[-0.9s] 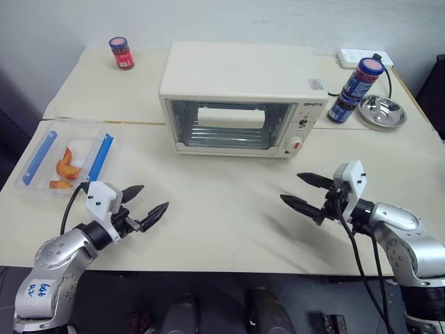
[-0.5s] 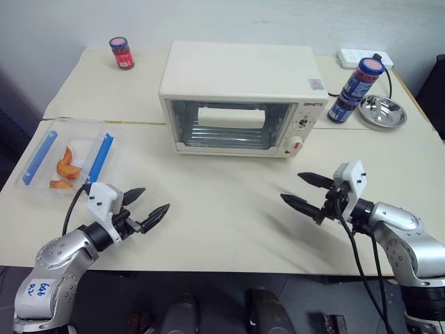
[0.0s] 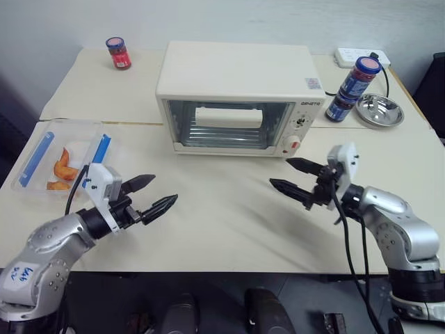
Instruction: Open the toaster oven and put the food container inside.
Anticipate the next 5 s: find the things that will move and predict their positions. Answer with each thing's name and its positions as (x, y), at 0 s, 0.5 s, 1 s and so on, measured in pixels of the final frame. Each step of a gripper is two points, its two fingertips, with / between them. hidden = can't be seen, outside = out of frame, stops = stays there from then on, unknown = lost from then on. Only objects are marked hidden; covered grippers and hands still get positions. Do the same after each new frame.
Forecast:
glass toaster oven door: (225, 126) (227, 126) (227, 140) (228, 148) (231, 165) (233, 177) stops
clear food container with blue latches: (64, 158) (67, 157) (62, 159) (60, 159) (67, 156) (72, 154) (79, 151) (83, 150) (80, 153) (83, 160) (161, 163)
left gripper: (156, 176)/(178, 195) (154, 141)/(175, 169) (153, 117)/(163, 131) (175, 123)/(178, 128) (190, 151)/(190, 155) (197, 175)/(197, 178) (111, 151)/(129, 149) (65, 164)/(75, 169) (69, 174)/(74, 177) (64, 181)/(68, 182) (124, 165)/(126, 167)
right gripper: (286, 159)/(269, 180) (261, 127)/(241, 148) (254, 147)/(237, 174) (252, 157)/(234, 185) (296, 181)/(283, 208) (300, 167)/(289, 199) (276, 148)/(272, 182) (262, 141)/(260, 176) (264, 143)/(259, 178) (273, 145)/(267, 177) (288, 153)/(279, 182)

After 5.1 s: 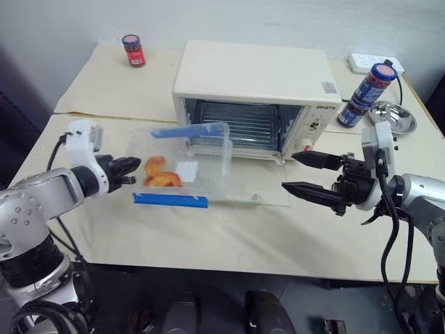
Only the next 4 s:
glass toaster oven door: (235, 180) (235, 179) (234, 179) (233, 178) (229, 177) (228, 177) (228, 177) (226, 177) (228, 147)
clear food container with blue latches: (181, 164) (231, 159) (233, 164) (233, 163) (229, 163) (233, 124) (232, 127) (229, 126) (229, 121)
left gripper: (140, 160)/(140, 163) (191, 148)/(192, 152) (187, 170)/(187, 174) (178, 199)/(178, 202) (192, 186)/(192, 189) (195, 134)/(197, 136) (153, 129)/(156, 137) (145, 127)/(146, 166) (143, 114)/(147, 152)
right gripper: (291, 155)/(282, 184) (302, 159)/(288, 186) (294, 182)/(285, 202) (284, 210)/(281, 222) (252, 206)/(252, 209) (246, 145)/(246, 148) (275, 184)/(274, 187) (279, 212)/(278, 214) (278, 157)/(277, 160)

